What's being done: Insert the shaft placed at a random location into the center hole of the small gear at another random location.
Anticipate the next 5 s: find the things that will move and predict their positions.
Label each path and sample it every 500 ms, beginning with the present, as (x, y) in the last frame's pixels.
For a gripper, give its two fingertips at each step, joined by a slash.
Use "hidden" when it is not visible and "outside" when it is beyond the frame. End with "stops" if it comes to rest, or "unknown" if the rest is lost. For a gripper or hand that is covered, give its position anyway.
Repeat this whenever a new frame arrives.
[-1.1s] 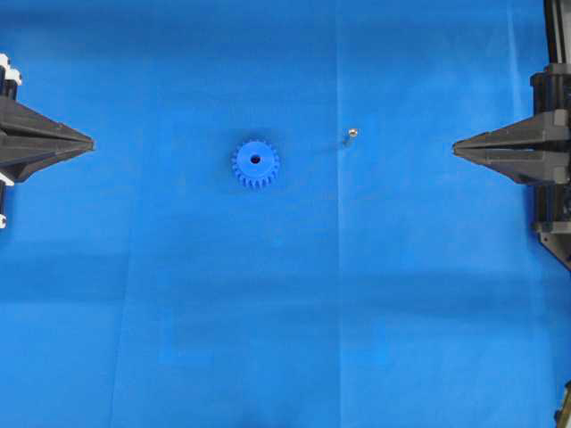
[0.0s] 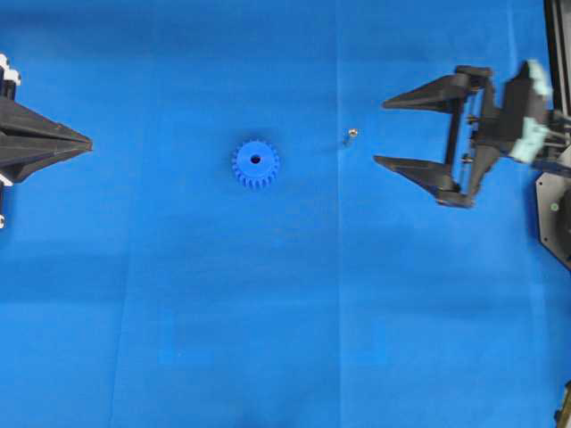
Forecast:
small metal shaft: (351, 136) (351, 136) (351, 136) (351, 135) (353, 130) (345, 128) (311, 134) (277, 139) (256, 143) stops
robot's right gripper: (378, 154)/(390, 98) (342, 152)/(362, 106) (342, 139)/(355, 113) (348, 128)/(350, 124) (353, 119)/(355, 114) (340, 116)/(342, 112) (269, 120)/(271, 116) (247, 125)/(249, 120) (245, 138)/(246, 134) (244, 136)/(246, 132) (244, 125)/(246, 120)

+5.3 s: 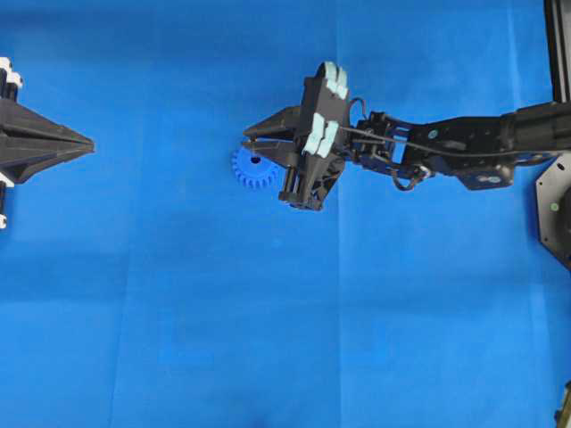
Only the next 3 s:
robot's right gripper: (243, 134)/(245, 129) (244, 135)/(246, 131) (247, 129)/(249, 125) (246, 140)/(247, 136) (248, 143)/(249, 139) (244, 149)/(246, 145) (246, 154)/(248, 149)

